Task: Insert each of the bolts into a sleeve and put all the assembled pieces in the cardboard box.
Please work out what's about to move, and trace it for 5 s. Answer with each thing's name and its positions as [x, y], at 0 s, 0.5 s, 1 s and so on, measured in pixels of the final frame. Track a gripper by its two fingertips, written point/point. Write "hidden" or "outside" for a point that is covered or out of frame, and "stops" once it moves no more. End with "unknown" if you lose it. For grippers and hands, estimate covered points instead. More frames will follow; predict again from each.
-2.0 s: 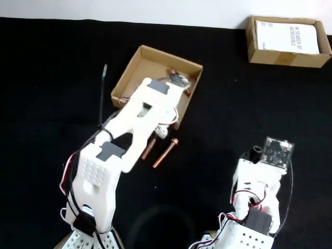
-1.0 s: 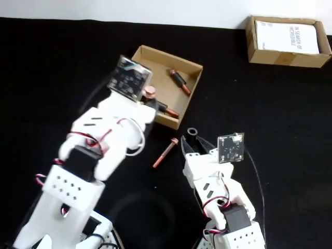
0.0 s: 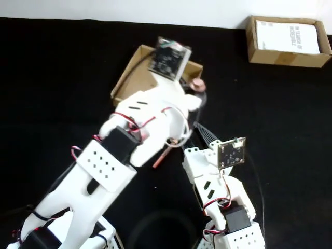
copper bolt: [194, 96] [201, 103] [200, 96] [195, 96] [194, 97] [196, 98] [198, 100] [195, 102] [193, 118] [192, 131] [193, 107]
black sleeve: [191, 124] hidden hidden [191, 124] hidden hidden hidden hidden hidden [192, 131] [193, 108]
left gripper: [193, 88]/[203, 91] [200, 94]/[210, 98] [199, 88]/[209, 91] [194, 87]/[203, 91] [192, 88]/[202, 92] [195, 89]/[205, 93] [197, 91]/[206, 95] [193, 93]/[202, 97] [177, 111]/[191, 118] [154, 124]/[171, 130] [90, 123]/[98, 123]
right gripper: [182, 125]/[196, 123] [182, 125]/[196, 123] [182, 125]/[196, 123] [182, 125]/[196, 123] [182, 125]/[196, 123] [182, 125]/[196, 123] [182, 125]/[196, 123] [182, 125]/[196, 123] [182, 127]/[196, 127] [183, 130]/[197, 130] [185, 110]/[199, 109]

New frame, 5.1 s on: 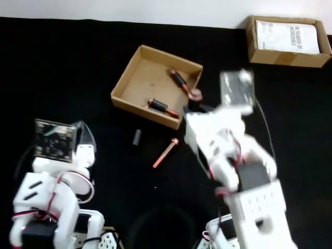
copper bolt: [193, 103] [185, 102] [176, 101] [169, 100] stops
black sleeve: [193, 103] hidden hidden hidden hidden [163, 99] stops
black sleeve: [137, 137] [137, 137] [137, 137] [137, 137] [137, 137] [137, 137] [137, 137] [137, 137] [137, 137] hidden [287, 149]
left gripper: [77, 123]/[83, 121] [84, 130]/[90, 129] [91, 137]/[96, 137] [93, 144]/[98, 144] [75, 148]/[81, 147] [63, 156]/[68, 154] [60, 160]/[65, 158] [60, 160]/[65, 158] [61, 159]/[66, 157] [71, 154]/[76, 152] [89, 148]/[95, 148]
right gripper: [185, 106]/[200, 105] [178, 105]/[189, 101] [171, 105]/[179, 98] [164, 104]/[169, 95] [154, 102]/[165, 96] [138, 122]/[154, 119] [130, 138]/[146, 137] [131, 138]/[144, 139] [144, 108]/[155, 110] [188, 83]/[201, 85] [253, 127]/[266, 131]

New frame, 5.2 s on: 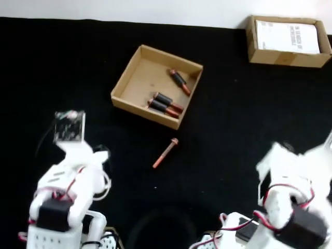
copper bolt: [165, 153] [165, 153] [165, 153] [165, 153] [166, 150] [171, 128] hidden [135, 158] [149, 130] [169, 92] [184, 94]
black sleeve: [287, 149] [303, 170] [309, 173] [309, 173] [308, 172] [301, 170] [251, 141] [191, 148] [189, 135] [195, 121] [195, 121]
left gripper: [96, 146]/[103, 146] [131, 148]/[141, 153] [157, 144]/[170, 150] [165, 143]/[176, 148] [168, 142]/[174, 146] [172, 120]/[178, 125] [189, 118]/[196, 124] [131, 155]/[142, 161] [145, 121]/[155, 127] [164, 81]/[176, 86] [182, 82]/[193, 88]
right gripper: [279, 145]/[292, 150] [296, 163]/[308, 173] [302, 166]/[313, 176] [302, 166]/[313, 176] [301, 166]/[312, 175] [294, 163]/[306, 173] [242, 135]/[257, 140] [183, 147]/[197, 146] [181, 133]/[195, 131] [186, 118]/[201, 116] [186, 118]/[201, 116]

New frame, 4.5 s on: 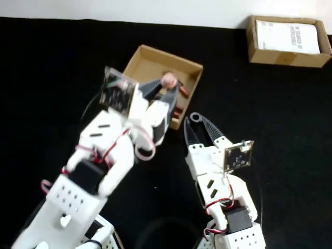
copper bolt: [169, 92] [184, 94] [197, 96] [199, 94] [199, 94] [197, 98] [202, 97] [201, 96] [196, 112] [194, 122] [186, 114]
black sleeve: [195, 121] [195, 121] [195, 121] hidden hidden [195, 121] hidden hidden hidden [195, 122] [185, 113]
copper bolt with black sleeve: [176, 85] hidden hidden hidden [168, 93] hidden [168, 94] stops
left gripper: [164, 81]/[176, 86] [182, 82]/[193, 88] [196, 83]/[207, 89] [198, 82]/[209, 88] [198, 82]/[209, 88] [196, 86]/[207, 92] [202, 85]/[213, 92] [201, 85]/[212, 91] [193, 103]/[204, 109] [174, 120]/[198, 134] [141, 125]/[162, 137]
right gripper: [186, 118]/[201, 116] [186, 118]/[201, 116] [186, 118]/[201, 116] [186, 118]/[201, 116] [186, 118]/[201, 116] [186, 118]/[201, 116] [186, 118]/[201, 116] [186, 118]/[201, 116] [186, 118]/[201, 117] [186, 118]/[201, 117] [179, 112]/[191, 108]

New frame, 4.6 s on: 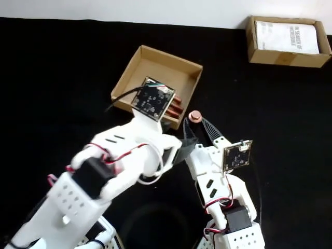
copper bolt: [194, 123] [184, 112] [174, 100] hidden hidden hidden hidden [172, 85] stops
black sleeve: [195, 122] [183, 110] [171, 98] hidden hidden hidden hidden [169, 83] stops
left gripper: [169, 123]/[197, 139] [134, 126]/[153, 136] [98, 129]/[109, 133] [79, 136]/[84, 136] [85, 143]/[90, 142] [86, 144]/[91, 143] [89, 145]/[94, 144] [93, 150]/[98, 150] [98, 162]/[103, 162] [98, 173]/[103, 173] [98, 176]/[103, 176]
right gripper: [186, 118]/[201, 117] [177, 110]/[189, 105] [168, 102]/[176, 94] [164, 98]/[169, 87] [165, 96]/[172, 85] [164, 93]/[174, 80] [176, 88]/[191, 82] [193, 105]/[208, 105] [209, 151]/[216, 151] [211, 171]/[216, 171] [211, 176]/[216, 176]

